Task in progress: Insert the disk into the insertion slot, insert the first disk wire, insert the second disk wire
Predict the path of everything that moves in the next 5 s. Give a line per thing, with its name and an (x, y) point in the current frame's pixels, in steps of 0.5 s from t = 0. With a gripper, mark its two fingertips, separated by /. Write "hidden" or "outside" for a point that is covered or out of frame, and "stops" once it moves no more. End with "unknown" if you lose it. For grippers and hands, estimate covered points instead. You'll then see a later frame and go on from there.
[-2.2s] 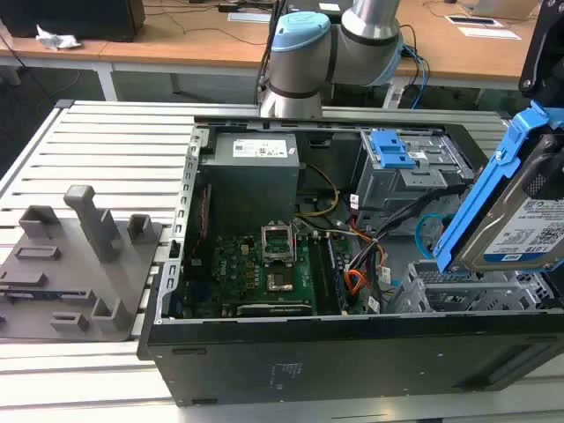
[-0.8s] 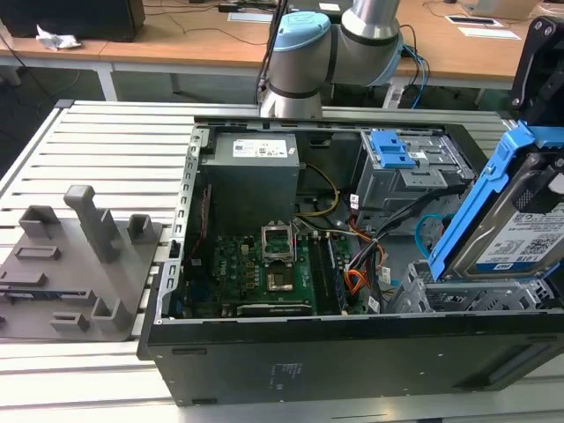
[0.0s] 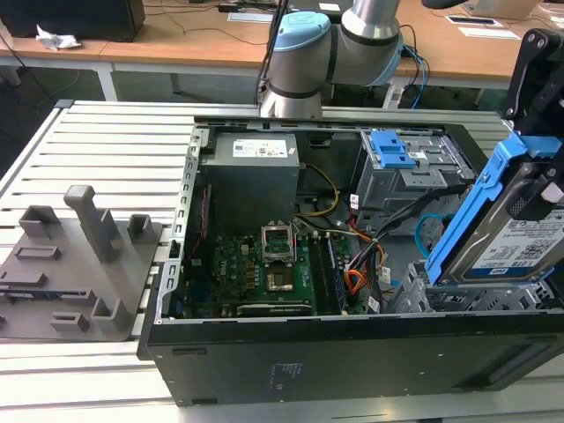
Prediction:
hard disk in blue caddy: (512, 216) (511, 212) (511, 209) (512, 209) (513, 212) (511, 213) (509, 216) (507, 219) (505, 222) (502, 223) (500, 225)
gripper: (504, 182)/(522, 208) (502, 181)/(519, 206) (500, 175)/(517, 199) (506, 177)/(523, 201) (504, 181)/(521, 205) (502, 182)/(519, 205) (500, 185)/(516, 209) (497, 189)/(512, 213) (494, 192)/(510, 215) (492, 196)/(506, 219) (488, 194)/(502, 216)

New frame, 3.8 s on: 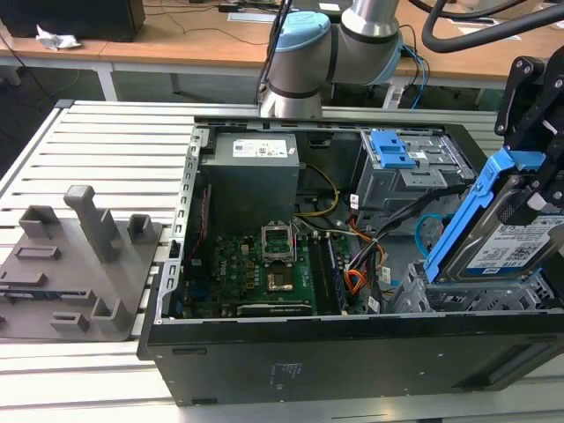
hard disk in blue caddy: (506, 221) (503, 223) (501, 224) (498, 225) (495, 227) (493, 230) (491, 234) (489, 237) (486, 241) (483, 245) (481, 248)
gripper: (495, 191)/(511, 214) (492, 195)/(507, 218) (490, 195)/(505, 218) (486, 194)/(500, 216) (484, 196)/(497, 218) (480, 200)/(493, 222) (477, 205)/(490, 227) (474, 208)/(487, 230) (471, 213)/(483, 235) (469, 216)/(481, 238) (466, 220)/(478, 242)

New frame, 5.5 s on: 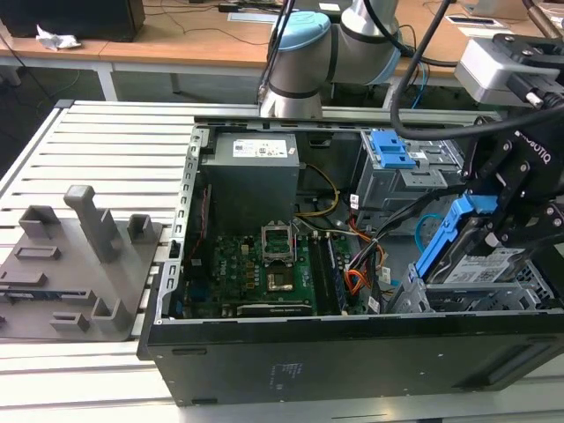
hard disk in blue caddy: (478, 252) (472, 262) (466, 272) (459, 282) (453, 293) stops
gripper: (463, 224)/(475, 246) (461, 227)/(473, 249) (461, 227)/(473, 249) (461, 227)/(473, 249) (460, 224)/(474, 252) (463, 230)/(471, 246) (466, 237)/(467, 239) (467, 238)/(467, 238) (467, 238)/(467, 238) (472, 238)/(472, 238) (473, 240)/(473, 240)

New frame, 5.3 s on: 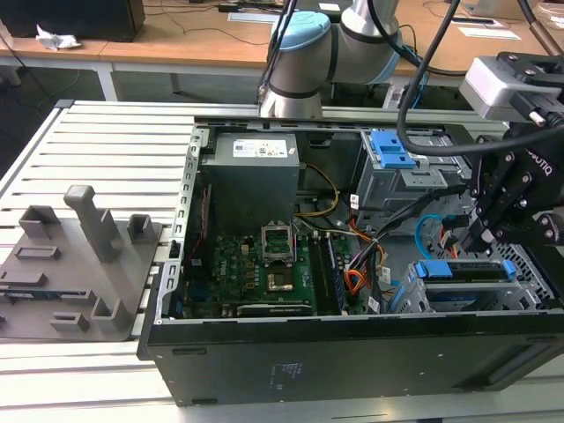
gripper: (471, 242)/(471, 242) (468, 246)/(468, 246) (464, 252)/(464, 253) (467, 254)/(468, 254) (468, 254)/(468, 254) (468, 254)/(469, 254) (468, 254)/(469, 254) (467, 252)/(470, 257) (464, 244)/(474, 265) (468, 242)/(481, 267) (480, 241)/(494, 267)

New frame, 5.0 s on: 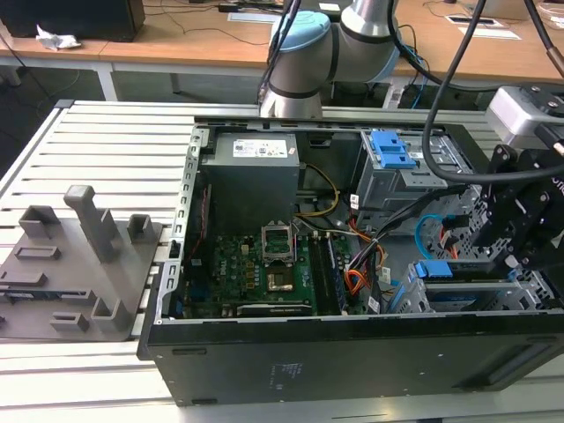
gripper: (480, 241)/(494, 267) (486, 241)/(501, 266) (486, 239)/(500, 264) (483, 232)/(496, 256) (479, 226)/(492, 249) (476, 221)/(489, 244) (474, 218)/(487, 240) (472, 216)/(484, 238) (471, 212)/(483, 234) (464, 201)/(476, 222) (457, 202)/(468, 223)

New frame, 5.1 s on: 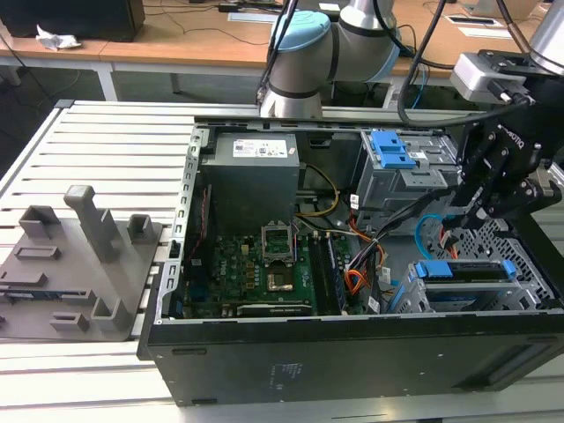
red and orange power wire with black connector: (449, 241) (449, 241) (449, 241) (449, 241) (450, 242) (451, 244) (457, 250) (461, 253) stops
gripper: (456, 203)/(467, 223) (453, 208)/(464, 228) (453, 211)/(464, 232) (454, 214)/(463, 230) (457, 219)/(460, 225) (460, 224)/(463, 230) (471, 245)/(474, 252) (478, 250)/(481, 256) stops

